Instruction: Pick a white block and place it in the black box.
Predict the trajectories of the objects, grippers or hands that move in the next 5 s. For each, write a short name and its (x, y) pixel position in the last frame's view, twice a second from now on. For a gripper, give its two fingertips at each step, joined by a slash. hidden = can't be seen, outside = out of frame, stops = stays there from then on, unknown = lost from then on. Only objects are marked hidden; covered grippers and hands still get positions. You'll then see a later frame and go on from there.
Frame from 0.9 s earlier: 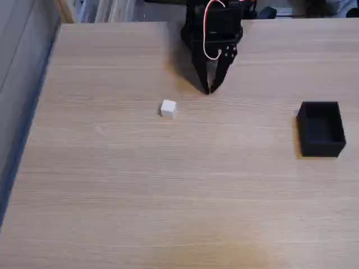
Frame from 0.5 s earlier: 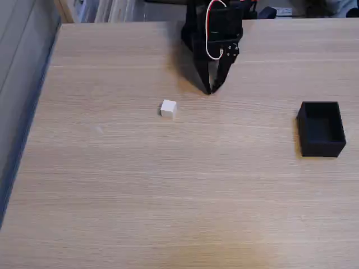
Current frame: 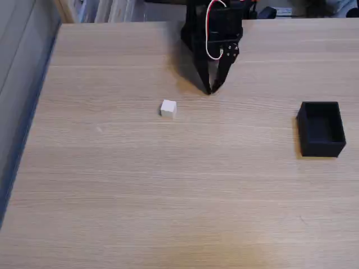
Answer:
gripper: (212, 92)/(212, 92) (212, 92)/(212, 92) (212, 92)/(212, 92) (211, 92)/(211, 92) (208, 90)/(211, 90) (171, 92)/(196, 99) (155, 95)/(181, 105) (152, 99)/(179, 109) (152, 107)/(178, 117) (153, 110)/(168, 114) (158, 105)/(167, 107)

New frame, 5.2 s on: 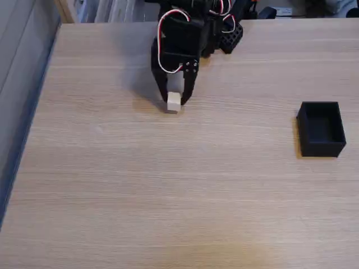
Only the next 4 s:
white block: (174, 101) (230, 102) (286, 98) (313, 100) (322, 109) (338, 106) (324, 133) stops
gripper: (169, 105)/(178, 106) (223, 106)/(233, 104) (282, 107)/(290, 103) (310, 106)/(318, 101) (316, 115)/(326, 111) (331, 114)/(344, 109) (329, 114)/(348, 107) (289, 101)/(289, 101) (223, 91)/(223, 91)

